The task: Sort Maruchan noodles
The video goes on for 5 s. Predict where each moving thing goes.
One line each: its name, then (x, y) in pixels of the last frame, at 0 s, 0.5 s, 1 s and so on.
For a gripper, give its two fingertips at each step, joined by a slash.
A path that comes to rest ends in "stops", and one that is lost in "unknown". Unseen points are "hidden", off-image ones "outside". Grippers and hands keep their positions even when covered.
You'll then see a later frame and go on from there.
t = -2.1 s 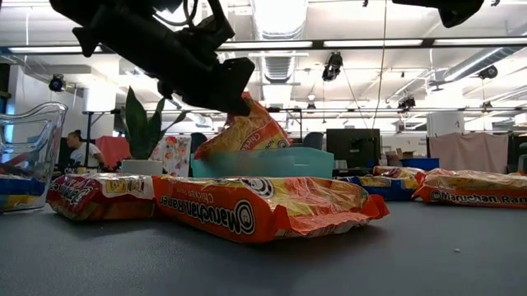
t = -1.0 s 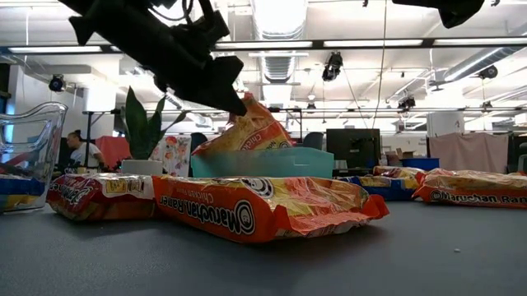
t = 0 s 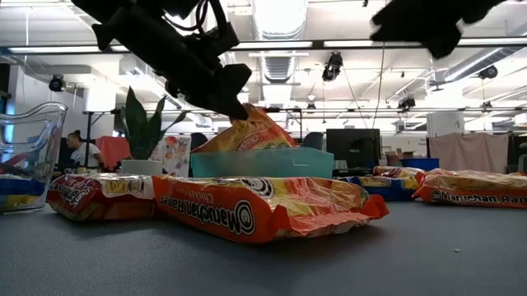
orange chicken ramen packet: (245, 143) (245, 143) (245, 143) (245, 143) (245, 142) (249, 141) (249, 141) (249, 141) (248, 138) (247, 125) (239, 120)
robot's left gripper: (244, 120)/(244, 120) (241, 121)/(241, 121) (242, 120)/(242, 120) (242, 120)/(242, 120) (240, 119)/(242, 120) (250, 84)/(251, 89) (273, 101)/(274, 103) (269, 120)/(270, 123) (265, 124)/(265, 125) (260, 99)/(260, 99) (247, 85)/(247, 85)
robot's right gripper: (370, 29)/(369, 42) (326, 84)/(327, 85) (303, 109)/(306, 115) (280, 141)/(283, 143) (279, 139)/(279, 139) (283, 133)/(283, 133) (284, 134)/(284, 134) (284, 134)/(284, 134) (284, 112)/(285, 114) (308, 56)/(308, 62) (309, 43)/(309, 50)

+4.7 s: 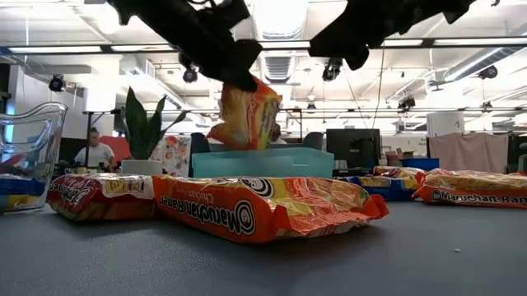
orange chicken ramen packet: (246, 118) (235, 123) (229, 131) (228, 134) (225, 139) (221, 147) stops
robot's left gripper: (254, 87)/(254, 87) (241, 90)/(241, 90) (232, 97)/(232, 97) (233, 97)/(233, 97) (232, 98)/(233, 98) (223, 104)/(234, 102) (241, 49)/(251, 46) (217, 33)/(221, 29) (207, 35)/(212, 36) stops
robot's right gripper: (310, 46)/(309, 52) (309, 38)/(308, 45) (305, 28)/(305, 36) (306, 26)/(305, 34) (306, 26)/(305, 35) (306, 27)/(306, 35) (311, 33)/(311, 44) (335, 64)/(340, 75) (412, 135)/(418, 137) (418, 165)/(422, 165) (394, 152)/(392, 153)

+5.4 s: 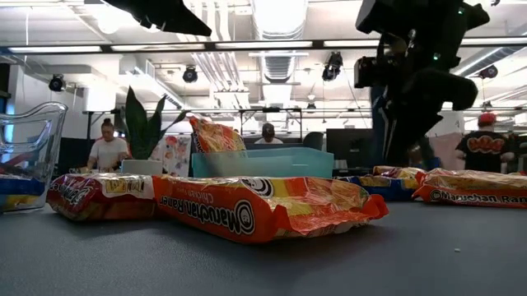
blue ramen packet: (379, 187) (379, 187) (379, 187) (379, 187) (379, 187) (377, 180) (373, 147) (396, 142) (449, 197) stops
robot's left gripper: (206, 33)/(211, 34) (206, 34)/(210, 35) (206, 34)/(210, 35) (205, 31)/(209, 31) (206, 28)/(209, 28) (206, 28)/(209, 28) (210, 21)/(213, 20) outside (280, 24)/(286, 16) (321, 50)/(326, 44) (372, 73)/(377, 72)
robot's right gripper: (389, 161)/(387, 161) (382, 158)/(378, 156) (378, 161)/(374, 158) (380, 179)/(376, 173) (379, 188)/(376, 180) (377, 184)/(377, 184) (367, 122)/(367, 122) (378, 70)/(378, 70) (389, 97)/(389, 97) (445, 114)/(445, 114) (478, 132)/(479, 135)

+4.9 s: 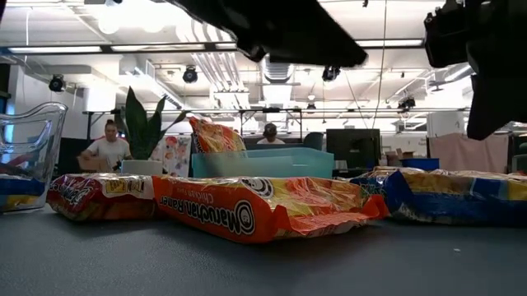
blue ramen packet: (449, 197) (449, 197) (450, 198) (452, 194) (453, 192) (451, 185) (441, 173) (436, 132) (419, 88) (401, 44) (380, 12)
robot's left gripper: (358, 62)/(364, 59) (385, 130)/(385, 130) (390, 173)/(390, 173) (377, 188)/(377, 188) (373, 192)/(373, 192) (372, 192)/(372, 192) (367, 143)/(367, 143) outside outside outside outside
robot's right gripper: (473, 136)/(474, 137) (487, 144)/(496, 160) (470, 155)/(489, 181) (451, 164)/(474, 195) (426, 164)/(447, 197) (419, 167)/(432, 191) (417, 148)/(423, 168) (427, 94)/(423, 111) (426, 21)/(416, 44) outside outside

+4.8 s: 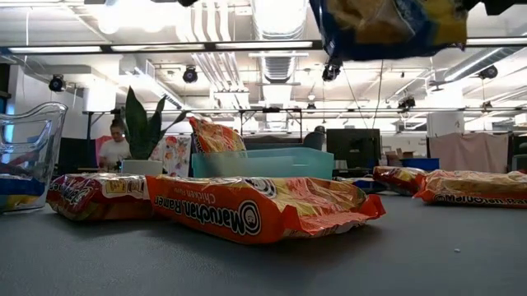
blue ramen packet: (390, 18) (364, 2) (343, 3) (336, 3) (343, 2) hidden hidden (5, 70) (5, 111) (10, 100) (10, 119)
robot's right gripper: outside outside outside outside outside outside outside outside/(333, 4) stops

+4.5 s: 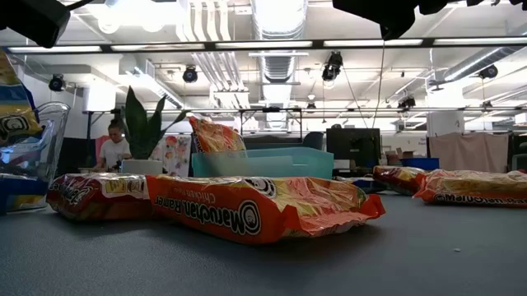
blue ramen packet: (10, 100) (10, 119) (10, 138) (10, 155) (11, 161) stops
robot's left gripper: outside outside outside outside outside outside outside (175, 9)/(175, 9) (184, 55)/(184, 55) (182, 50)/(182, 50) (179, 58)/(179, 58)
robot's right gripper: outside/(332, 5) outside/(332, 5) outside/(332, 5) outside/(332, 5) outside/(329, 9) outside/(327, 11) (318, 38)/(318, 51) (324, 74)/(326, 77) (340, 106)/(343, 107) (363, 125)/(369, 126) (356, 121)/(371, 125)

